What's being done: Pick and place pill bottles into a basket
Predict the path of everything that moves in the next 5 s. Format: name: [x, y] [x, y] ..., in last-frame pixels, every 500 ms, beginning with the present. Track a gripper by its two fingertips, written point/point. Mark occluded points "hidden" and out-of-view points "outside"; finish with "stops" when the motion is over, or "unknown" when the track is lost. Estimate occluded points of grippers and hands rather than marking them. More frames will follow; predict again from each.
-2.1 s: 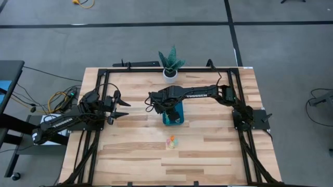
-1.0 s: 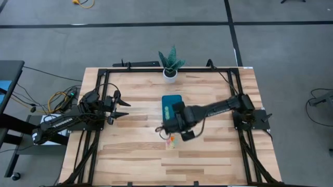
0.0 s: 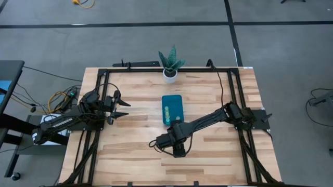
robot's right gripper: [177, 144]/[176, 137] [176, 146]/[175, 139] [176, 146]/[175, 140] [176, 145]/[175, 141] [179, 141]/[179, 138] [180, 117]/[180, 113] [179, 103]/[178, 99] [175, 107]/[175, 103] [174, 112]/[173, 109] [173, 117]/[172, 113] [173, 120]/[172, 117]

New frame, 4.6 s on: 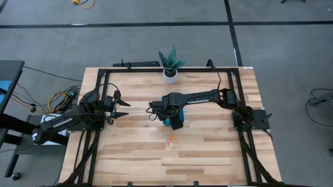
robot's right gripper: [173, 118]/[172, 115] [173, 121]/[172, 117] [173, 121]/[172, 117] [173, 121]/[172, 117] [181, 125]/[179, 120] [178, 139]/[176, 135] [175, 139]/[173, 134] [173, 141]/[171, 136] [172, 140]/[171, 137] [175, 140]/[174, 136] [181, 134]/[180, 130]

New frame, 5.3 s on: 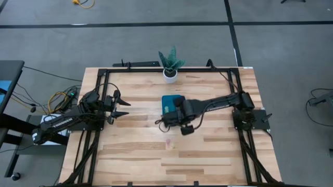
robot's right gripper: [181, 118]/[180, 114] [178, 110]/[176, 106] [173, 110]/[172, 107] [173, 114]/[171, 111] [173, 115]/[171, 112] [173, 117]/[171, 114] [172, 117]/[171, 114] [172, 117]/[171, 114] [173, 117]/[170, 113] [174, 115]/[172, 111] [178, 120]/[176, 115]

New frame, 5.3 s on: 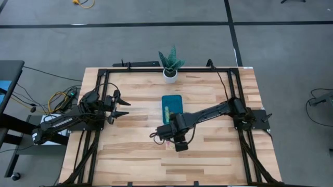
robot's right gripper: [178, 137]/[177, 132] [174, 146]/[175, 138] [172, 148]/[173, 140] [171, 148]/[172, 140] [171, 148]/[171, 140] [172, 146]/[172, 142] [175, 143]/[175, 139] [180, 121]/[180, 117] [178, 107]/[178, 103] [175, 103]/[174, 100] [173, 105]/[172, 102]

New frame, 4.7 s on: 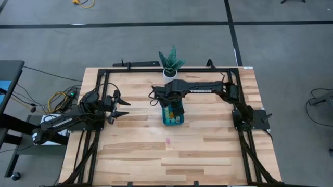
robot's right gripper: [174, 103]/[173, 100] [172, 105]/[171, 102] [173, 104]/[171, 101] [172, 106]/[171, 103] [173, 106]/[171, 102] [175, 105]/[173, 101] [180, 115]/[178, 110] [176, 135]/[174, 129] [174, 142]/[171, 136] [171, 143]/[169, 136] [169, 144]/[167, 138]

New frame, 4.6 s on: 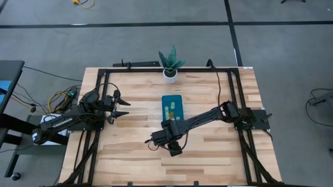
robot's right gripper: [171, 144]/[169, 137] [169, 145]/[167, 138] [168, 144]/[167, 139] [168, 143]/[167, 140] [169, 141]/[168, 138] [173, 130]/[172, 126] [173, 109]/[172, 105] [175, 103]/[174, 100] [176, 108]/[175, 105] [176, 110]/[175, 107] [175, 111]/[174, 108]

